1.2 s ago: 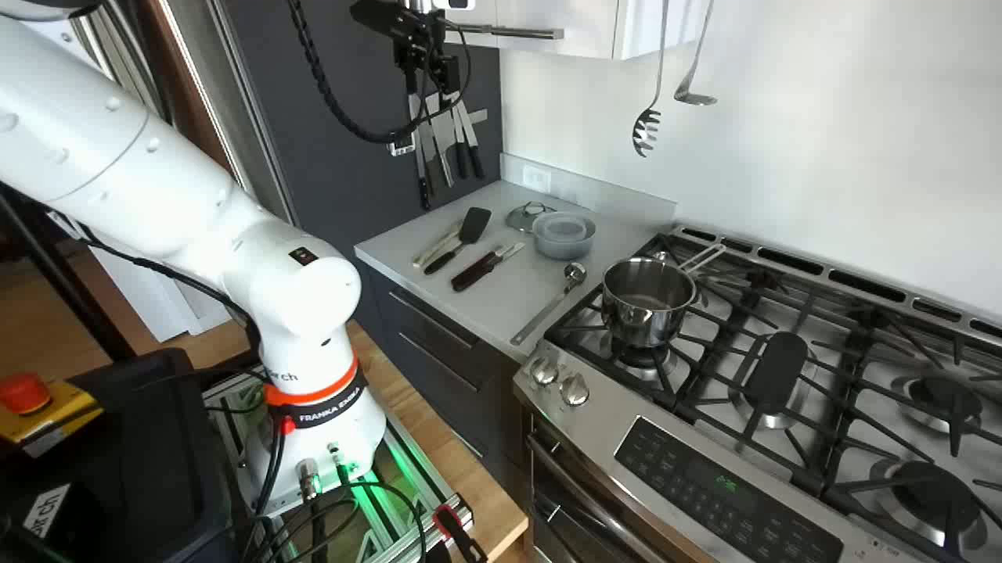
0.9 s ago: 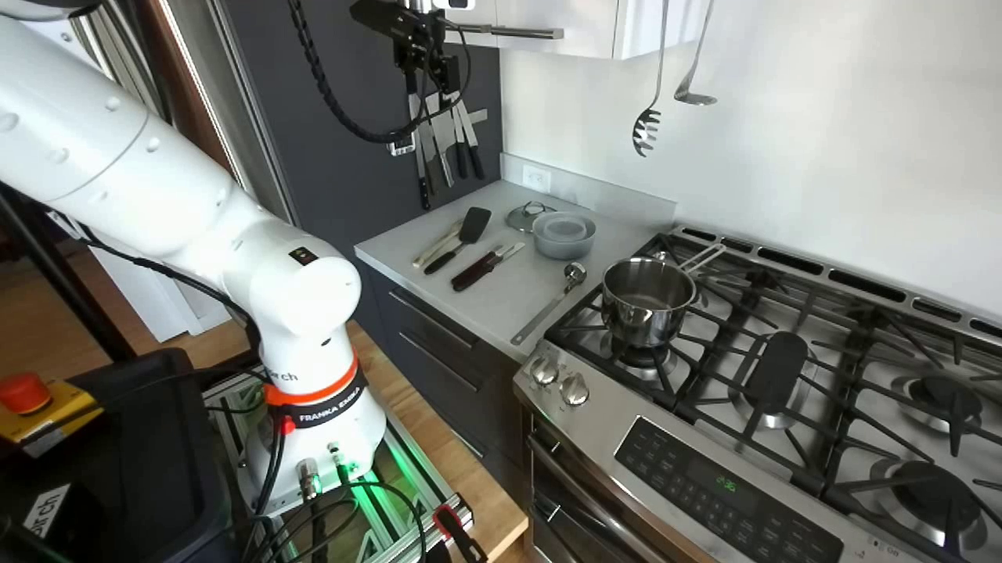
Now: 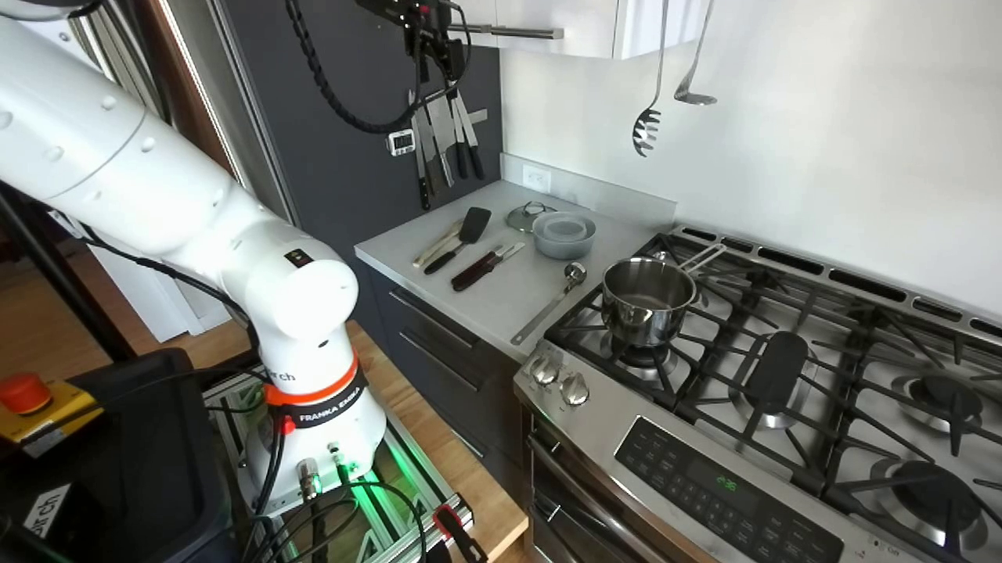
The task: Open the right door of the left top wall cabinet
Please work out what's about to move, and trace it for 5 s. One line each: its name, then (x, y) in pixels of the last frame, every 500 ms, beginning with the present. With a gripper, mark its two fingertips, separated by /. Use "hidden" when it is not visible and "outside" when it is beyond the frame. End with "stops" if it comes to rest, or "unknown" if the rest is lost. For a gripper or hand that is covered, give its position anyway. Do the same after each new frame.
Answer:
white cabinet door with metal handle: (556, 25) (556, 25) (556, 25) (556, 25) (556, 25) (556, 25) (555, 25) (551, 26) (546, 27) (540, 28) (535, 30)
gripper: (453, 98)/(427, 85) (461, 67)/(446, 53) (468, 60)/(456, 42) (491, 58)/(491, 31) (501, 58)/(508, 26) (506, 63)/(517, 30) (508, 67)/(520, 34) (509, 70)/(520, 39) (513, 71)/(515, 41) (519, 77)/(515, 49) (519, 80)/(512, 53)

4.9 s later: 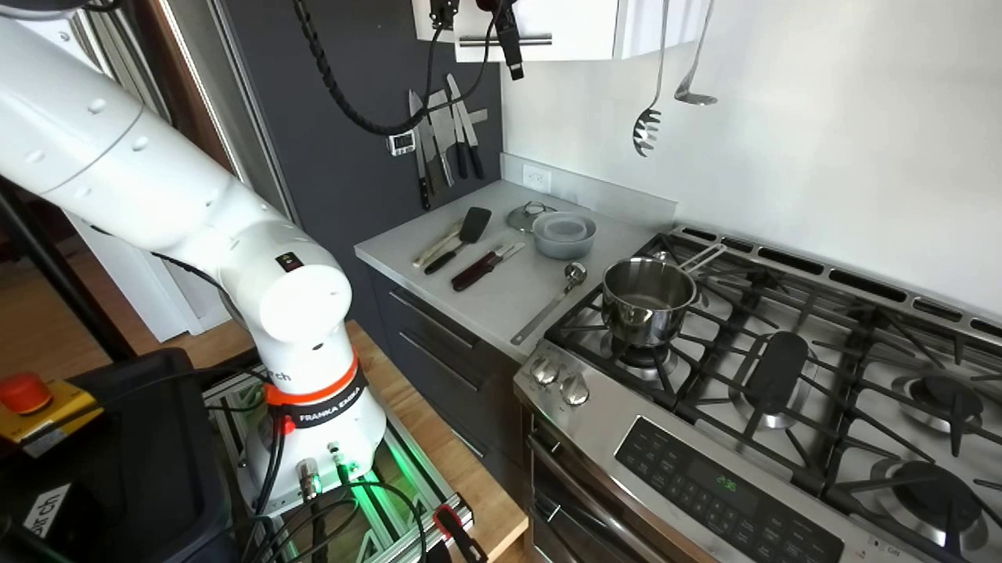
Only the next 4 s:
gripper: (519, 79)/(512, 52) (521, 80)/(513, 53) (540, 79)/(528, 53) (542, 82)/(527, 54) (551, 72)/(536, 40) (567, 60)/(546, 24) (566, 43)/(532, 9) (525, 42)/(485, 8) (493, 36)/(448, 1)

